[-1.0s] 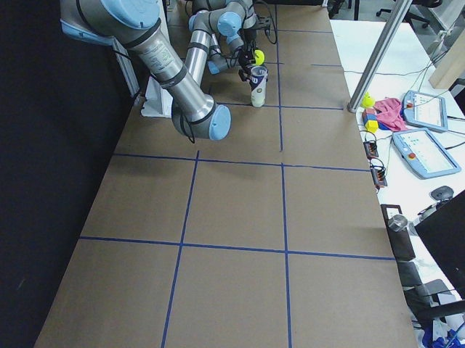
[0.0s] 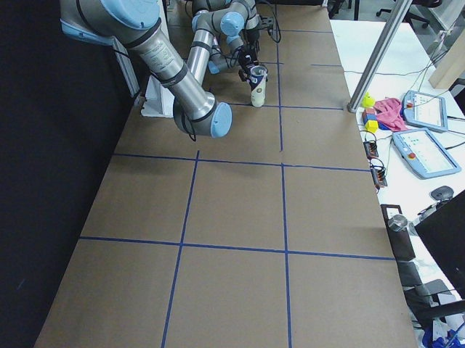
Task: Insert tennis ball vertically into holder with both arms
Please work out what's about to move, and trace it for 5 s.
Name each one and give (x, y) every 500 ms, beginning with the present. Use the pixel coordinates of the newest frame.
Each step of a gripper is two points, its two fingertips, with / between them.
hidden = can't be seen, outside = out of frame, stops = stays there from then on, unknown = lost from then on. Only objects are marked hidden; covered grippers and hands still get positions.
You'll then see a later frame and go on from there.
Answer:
robot's left gripper: (266, 83)/(252, 87) (266, 83)/(252, 87) (266, 82)/(251, 87) (266, 79)/(251, 84) (267, 76)/(252, 80) (271, 72)/(256, 77) (271, 68)/(256, 72) (272, 61)/(257, 66) (281, 56)/(266, 61) (295, 42)/(282, 46) (303, 23)/(291, 30)
robot's right gripper: (257, 52)/(257, 65) (257, 52)/(257, 64) (257, 52)/(258, 64) (257, 52)/(258, 64) (257, 52)/(258, 64) (258, 51)/(259, 64) (263, 49)/(264, 62) (272, 60)/(275, 74) (284, 88)/(291, 102) (287, 123)/(299, 139) (275, 160)/(287, 179)

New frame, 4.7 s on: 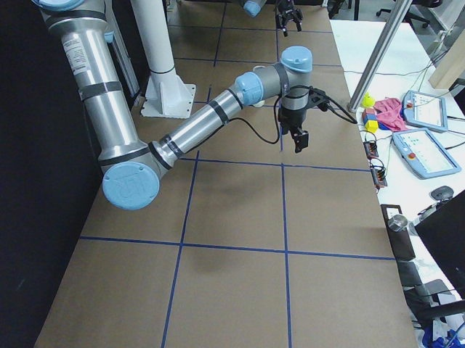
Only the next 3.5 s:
robot's left gripper: (299, 34)/(286, 39) (302, 18)/(291, 24) outside/(282, 7) outside/(264, 3) outside/(259, 2) stops
robot's right gripper: (285, 135)/(298, 151) (268, 172)/(279, 192) (243, 202)/(249, 226) (236, 216)/(238, 242) (237, 223)/(239, 248) stops

